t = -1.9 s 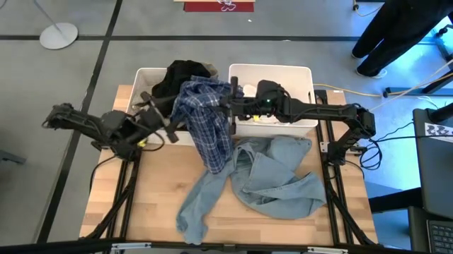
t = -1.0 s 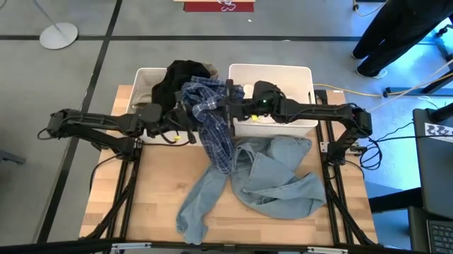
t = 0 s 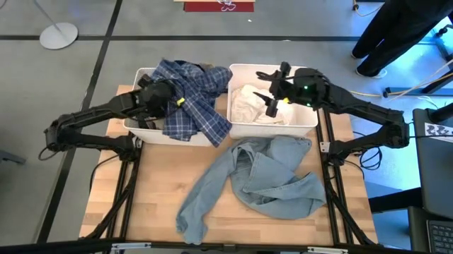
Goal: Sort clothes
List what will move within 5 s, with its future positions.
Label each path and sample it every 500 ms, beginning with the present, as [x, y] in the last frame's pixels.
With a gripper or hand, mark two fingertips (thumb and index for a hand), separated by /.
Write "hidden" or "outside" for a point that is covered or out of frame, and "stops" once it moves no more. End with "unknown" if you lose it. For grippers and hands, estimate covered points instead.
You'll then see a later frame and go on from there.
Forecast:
blue plaid shirt: [194, 97] [191, 97] [191, 99] [192, 100] [191, 100] [192, 101] [188, 113] [188, 112] [186, 109] [183, 106] [182, 103]
robot's left gripper: [168, 85]/[169, 85] [166, 99]/[167, 100] [164, 95]/[170, 100] [153, 87]/[160, 93] [149, 90]/[155, 96] [190, 68]/[195, 75] [185, 96]/[189, 101] [188, 101]/[193, 105] [186, 94]/[190, 99] [177, 82]/[181, 87] [182, 120]/[184, 126]
robot's right gripper: [254, 91]/[259, 78] [250, 106]/[253, 94] [250, 108]/[252, 95] stops

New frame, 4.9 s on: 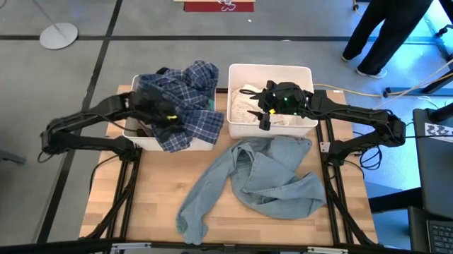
robot's left gripper: [183, 124]/[184, 130] [179, 116]/[183, 122] [177, 112]/[180, 118] [186, 99]/[188, 106] [189, 119]/[191, 125] [189, 105]/[192, 112] [192, 121]/[193, 130] [197, 153]/[196, 161] [201, 164]/[201, 171] [208, 168]/[208, 176] [210, 168]/[211, 175]
robot's right gripper: [248, 110]/[250, 98] [248, 110]/[250, 98] [248, 110]/[250, 98] [248, 110]/[250, 98] [248, 110]/[250, 98] [248, 109]/[251, 97] [254, 123]/[255, 109] [264, 169]/[262, 154] [264, 187]/[264, 173] [262, 182]/[264, 169] [255, 169]/[259, 157]

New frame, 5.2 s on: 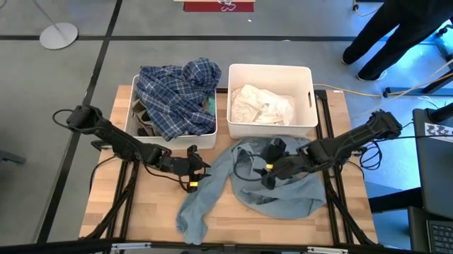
light blue denim garment: [256, 181] [256, 181] [256, 181] [256, 182] [256, 182] [253, 180] [250, 182] [249, 183] stops
robot's left gripper: [210, 168]/[211, 175] [212, 168]/[213, 175] [219, 167]/[219, 174] [221, 169]/[221, 175] [221, 169]/[221, 175] [222, 170]/[223, 177] [223, 175]/[223, 182] [224, 177]/[224, 184] [225, 177]/[224, 184] [226, 177]/[225, 184] [222, 176]/[221, 183]
robot's right gripper: [253, 170]/[258, 157] [280, 175]/[290, 160] [279, 180]/[286, 164] [277, 196]/[281, 179] [267, 196]/[271, 179] [260, 183]/[265, 168] [255, 188]/[259, 173] [249, 194]/[251, 181] [234, 192]/[233, 178] [232, 187]/[229, 174] [233, 179]/[232, 178]

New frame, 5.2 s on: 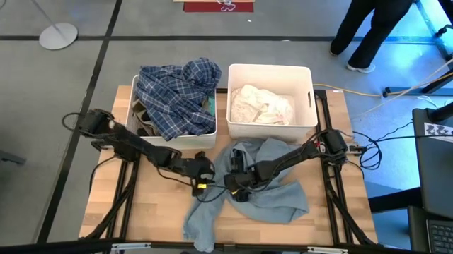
light blue denim garment: [248, 186] [245, 184] [220, 158] [200, 125] [195, 95] [194, 94] [193, 95] [196, 99] stops
robot's left gripper: [215, 175]/[215, 182] [200, 173]/[200, 181] [188, 155]/[188, 163] [172, 120]/[173, 128] [162, 103]/[167, 110] [159, 101]/[165, 107] [148, 91]/[156, 96] [148, 81]/[155, 89] [185, 78]/[190, 86] [191, 81]/[195, 87] [184, 89]/[189, 93]
robot's right gripper: [233, 180]/[233, 178] [234, 173]/[234, 172] [219, 150]/[219, 149] [206, 91]/[207, 89] [208, 35]/[209, 33] [182, 55]/[183, 54] [199, 64]/[199, 63] [197, 73]/[197, 72] [194, 76]/[194, 75] [194, 76]/[194, 73] [204, 70]/[206, 57]

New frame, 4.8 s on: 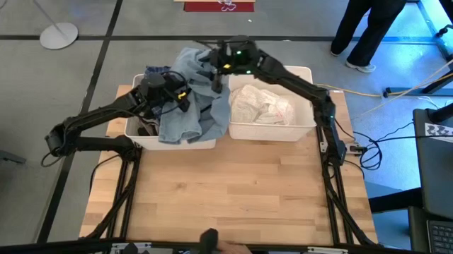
light blue denim garment: [195, 99] [193, 98] [191, 98] [188, 97] [188, 97] [187, 97] [187, 90] [189, 87] stops
robot's left gripper: [186, 86]/[190, 91] [186, 90]/[191, 94] [186, 91]/[191, 95] [180, 93]/[185, 98] [171, 96]/[175, 101] [184, 107]/[184, 114] [186, 106]/[189, 112] [190, 111]/[194, 116] [191, 112]/[194, 117] [182, 102]/[185, 108] [178, 85]/[184, 91]
robot's right gripper: [198, 72]/[200, 60] [224, 86]/[225, 74] [206, 105]/[206, 97] [190, 108]/[189, 103] [191, 108]/[190, 102] [190, 107]/[190, 101] [192, 99]/[192, 93] [201, 105]/[200, 99] [194, 122]/[193, 116] [195, 126]/[194, 121] [193, 129]/[191, 123]

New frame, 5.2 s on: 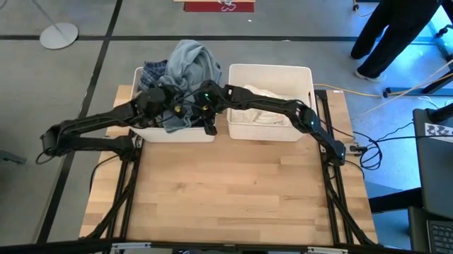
light blue denim garment: [189, 85] [190, 87] [190, 89] [186, 96] [185, 98] [185, 100] [185, 102] [184, 104] [184, 103] [185, 99] [185, 99]
human hand: outside [239, 246]/[239, 231] [220, 247]/[213, 236] [212, 250]/[203, 243] [209, 252]/[199, 247] [208, 253]/[200, 247] [209, 253]/[200, 247] [207, 253]/[198, 249] [205, 253]/[197, 250] outside outside
robot's left gripper: [178, 91]/[184, 96] [180, 100]/[185, 105] [181, 100]/[186, 105] [178, 98]/[183, 103] [164, 73]/[170, 79] [173, 81]/[179, 86] [178, 91]/[184, 94] [174, 92]/[180, 95] [170, 92]/[176, 95] [163, 79]/[169, 84] [179, 99]/[181, 107]
robot's right gripper: [192, 130]/[190, 125] [206, 75]/[208, 67] [201, 70]/[202, 64] [191, 103]/[190, 97] [190, 103]/[190, 97] [188, 106]/[188, 101] [190, 109]/[190, 104] [187, 106]/[187, 101] [190, 86]/[191, 79] [209, 76]/[210, 69] [233, 90]/[234, 85]

